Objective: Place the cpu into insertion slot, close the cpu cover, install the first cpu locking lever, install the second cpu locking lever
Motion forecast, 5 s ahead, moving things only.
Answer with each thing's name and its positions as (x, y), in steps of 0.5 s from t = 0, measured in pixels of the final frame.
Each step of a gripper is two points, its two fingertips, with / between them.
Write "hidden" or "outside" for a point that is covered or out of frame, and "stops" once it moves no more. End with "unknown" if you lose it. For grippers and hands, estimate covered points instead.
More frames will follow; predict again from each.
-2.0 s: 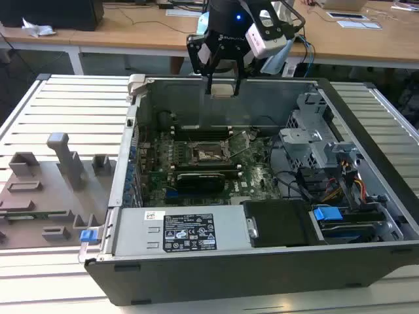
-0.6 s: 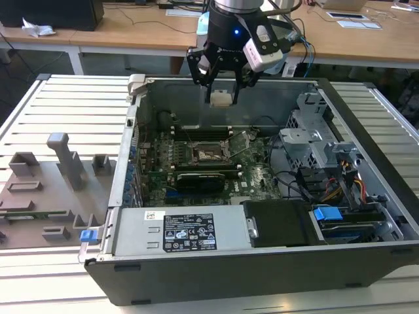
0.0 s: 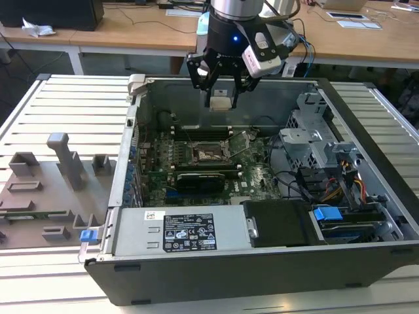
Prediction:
silver CPU chip: (221, 103) (220, 106) (220, 109) (219, 111) (219, 114) (219, 116) (218, 119) (218, 121) (217, 124) stops
gripper: (231, 107)/(209, 106) (231, 109)/(209, 108) (230, 112)/(209, 111) (230, 115)/(209, 114) (229, 118)/(208, 117) (229, 119)/(208, 119) (229, 121)/(208, 121) (228, 125)/(208, 124) (228, 127)/(207, 127) stops

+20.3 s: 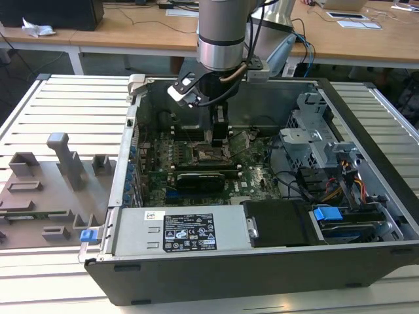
silver CPU chip: (215, 137) (214, 139) (214, 140) (214, 142) (212, 144) (210, 146) (210, 147) stops
gripper: (217, 146)/(216, 133) (217, 148)/(215, 134) (217, 150)/(215, 136) (216, 151)/(215, 138) (216, 153)/(215, 140) (213, 155)/(212, 142) (212, 156)/(211, 143) (212, 158)/(210, 145) stops

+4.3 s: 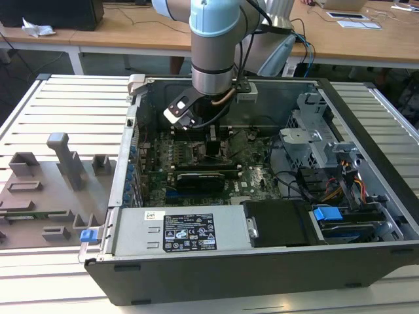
gripper: (211, 160)/(209, 147) (211, 160)/(209, 147) (211, 161)/(209, 146) (211, 156)/(210, 142) (211, 145)/(211, 141) (212, 131)/(212, 131) (212, 128)/(212, 128) (213, 128)/(212, 128) (214, 128)/(214, 128) (219, 128)/(219, 128) (224, 128)/(224, 128)

